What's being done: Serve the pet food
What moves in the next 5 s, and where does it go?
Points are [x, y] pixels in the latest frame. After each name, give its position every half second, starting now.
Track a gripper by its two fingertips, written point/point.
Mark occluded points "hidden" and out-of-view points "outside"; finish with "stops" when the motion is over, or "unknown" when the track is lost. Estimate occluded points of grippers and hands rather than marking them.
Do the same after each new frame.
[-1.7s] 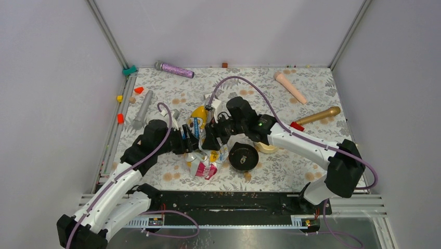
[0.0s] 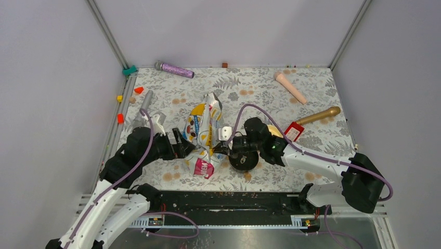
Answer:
pet food bag: [206, 137] [208, 137] [209, 137] [209, 137] [211, 138] [213, 138] [214, 138] [216, 140] [218, 143] stops
black bowl: [243, 158] [243, 158] [243, 158] [243, 158] [246, 158] [251, 160] [251, 160] [253, 161] [255, 162] stops
robot's left gripper: [179, 148]/[195, 146] [185, 149]/[200, 155] [197, 147]/[208, 158] [204, 147]/[206, 149] [197, 149]/[197, 149] [201, 152]/[209, 157] [210, 151]/[218, 157] [215, 151]/[215, 151] [216, 155]/[216, 155] [219, 158]/[219, 158] [220, 161]/[225, 165]
robot's right gripper: [211, 150]/[211, 150] [214, 149]/[214, 149] [215, 147]/[215, 147] [215, 147]/[215, 147] [226, 146]/[226, 146] [231, 147]/[231, 146] [226, 155]/[227, 143] [224, 147]/[224, 147] [233, 151]/[233, 151] [229, 157]/[233, 150] [230, 159]/[230, 159]

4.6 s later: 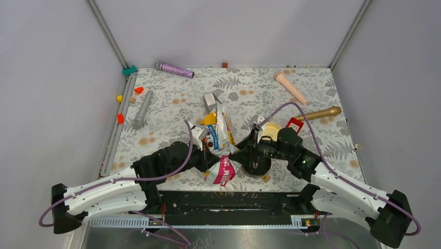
robot's left gripper: [220, 159]/[220, 159] [219, 162]/[227, 168] [210, 142]/[227, 145] [227, 138]/[227, 138] [219, 122]/[219, 122] [217, 115]/[218, 115] [213, 111]/[213, 111] [214, 106]/[214, 106] [213, 105]/[214, 105] [196, 120]/[213, 122] [221, 143]/[236, 154]
robot's right gripper: [229, 157]/[232, 148] [235, 166]/[235, 166] [237, 172]/[237, 172] [238, 171]/[238, 171] [232, 158]/[232, 158] [231, 166]/[235, 144] [223, 147]/[236, 132] [215, 142]/[231, 128] [221, 121]/[221, 121] [225, 123]/[225, 123] [223, 127]/[223, 127]

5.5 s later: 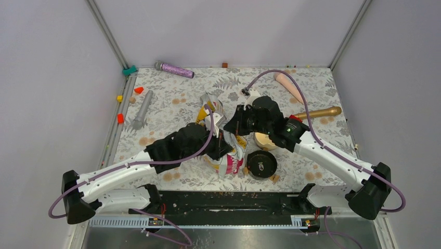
pet food bag: [223, 138] [223, 137] [223, 137] [223, 137] [223, 137] [222, 137] [222, 138] [218, 137] [213, 136] stops
robot's left gripper: [232, 148]/[232, 148] [228, 148]/[228, 148] [219, 147]/[228, 153] [221, 150]/[235, 162] [225, 152]/[232, 159] [228, 154]/[228, 154] [227, 154]/[227, 155] [219, 151]/[219, 151] [207, 151]/[207, 151] stops
robot's right gripper: [224, 127]/[224, 127] [222, 138]/[231, 126] [242, 157]/[244, 138] [239, 160]/[237, 145] [238, 158]/[237, 150] [240, 160]/[240, 148] [238, 160]/[238, 148] [238, 151]/[238, 151] [241, 146]/[244, 142] [225, 161]/[226, 145] [220, 159]/[221, 147]

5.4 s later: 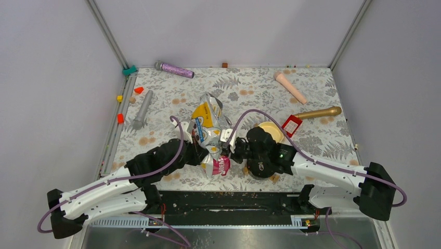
robot's left gripper: [208, 151]/[208, 151] [203, 154]/[203, 154] [203, 154]/[216, 156] [213, 145]/[227, 152] [217, 144]/[217, 145] [216, 146]/[216, 146] [217, 148]/[217, 148] stops
robot's right gripper: [220, 151]/[220, 151] [237, 132]/[237, 132] [234, 141]/[234, 141] [236, 142]/[236, 142] [234, 146]/[241, 141] [234, 128]/[248, 121] [234, 132]/[248, 125] [233, 130]/[247, 124] [232, 133]/[245, 126] [234, 133]/[247, 128] [237, 132]/[249, 127]

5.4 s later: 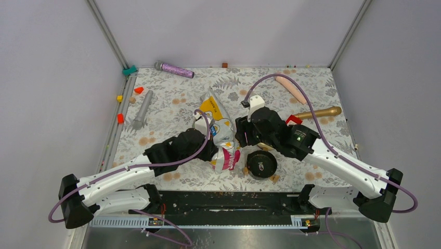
robot's right gripper: [236, 136]/[248, 130] [235, 137]/[247, 131] [232, 137]/[244, 131] [238, 137]/[245, 133] [234, 147]/[241, 142] [233, 151]/[239, 149] [237, 150]/[241, 150] [237, 150]/[237, 150] [235, 148]/[235, 148] [244, 148]/[249, 144] [242, 157]/[248, 152]

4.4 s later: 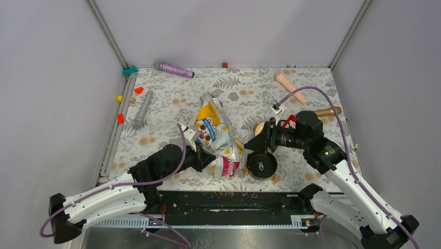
robot's left gripper: [216, 156]/[216, 156] [216, 156]/[216, 156] [216, 156]/[216, 156] [217, 156]/[217, 156] [217, 156]/[217, 156] [217, 156]/[217, 156] [217, 155]/[223, 160] [223, 151]/[233, 163] [228, 150]/[228, 150] [226, 151]/[226, 151] [227, 154]/[227, 154]
robot's right gripper: [244, 145]/[248, 142] [243, 156]/[249, 151] [241, 156]/[246, 151] [240, 155]/[246, 150] [239, 155]/[244, 151] [234, 149]/[240, 146] [235, 148]/[240, 145] [237, 149]/[243, 146] [239, 150]/[244, 147] [240, 151]/[246, 148] [238, 134]/[245, 132]

